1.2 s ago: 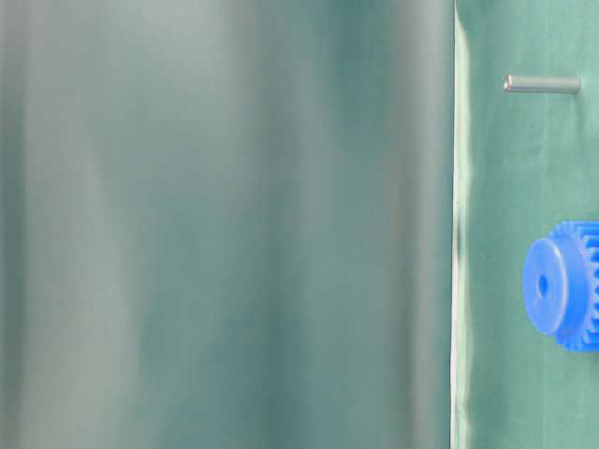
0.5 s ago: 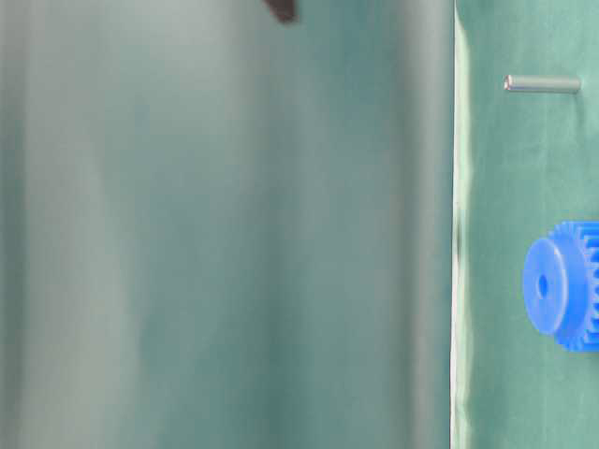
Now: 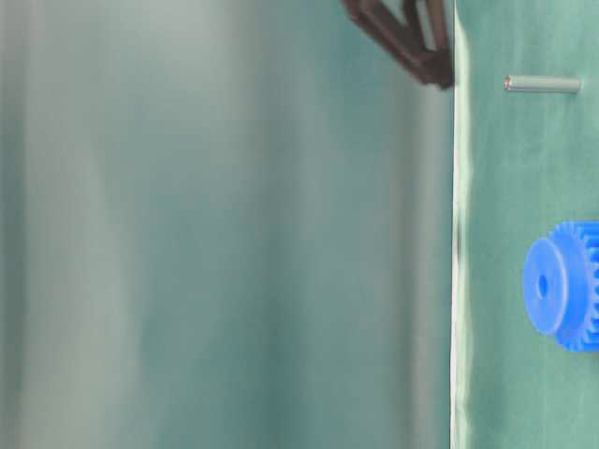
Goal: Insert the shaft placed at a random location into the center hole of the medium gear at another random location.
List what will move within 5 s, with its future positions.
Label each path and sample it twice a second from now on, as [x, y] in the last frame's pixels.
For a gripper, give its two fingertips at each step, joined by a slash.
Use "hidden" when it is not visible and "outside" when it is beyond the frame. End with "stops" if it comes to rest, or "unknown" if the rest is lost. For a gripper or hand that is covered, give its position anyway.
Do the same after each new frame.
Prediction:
silver metal shaft: [543, 84] [543, 84] [540, 83] [532, 85] [475, 92] [442, 128] [450, 184] [457, 233] [464, 280] [495, 285] [504, 285]
black robot gripper: [447, 85]/[427, 80] [516, 97]/[490, 90] [514, 95]/[500, 90] [506, 97]/[498, 93] [449, 105]/[442, 101] [416, 141]/[410, 137] [423, 197]/[417, 191] [427, 246]/[422, 239] [432, 294]/[426, 286] [462, 301]/[456, 293] [471, 301]/[466, 294]

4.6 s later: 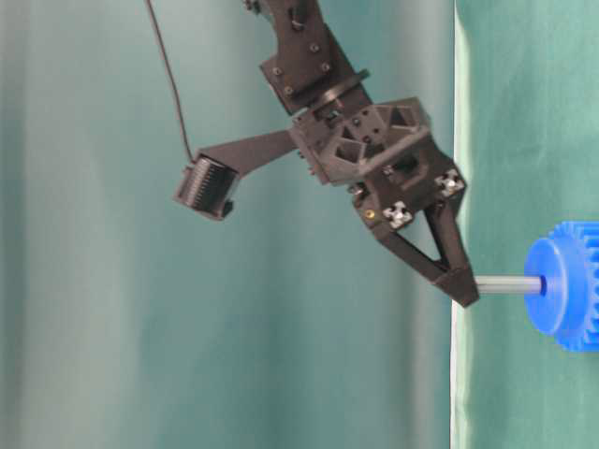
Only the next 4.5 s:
silver metal shaft: [504, 284] [504, 285] [465, 286] [484, 284] [517, 285] [540, 286] [563, 287] stops
black robot gripper: [471, 300]/[465, 293] [472, 302]/[466, 294] [432, 301]/[427, 294] [450, 300]/[444, 293] [485, 300]/[478, 293] [509, 301]/[502, 294] [533, 302]/[526, 294] [510, 299]/[499, 290] [478, 295]/[463, 285] [447, 291]/[428, 280]

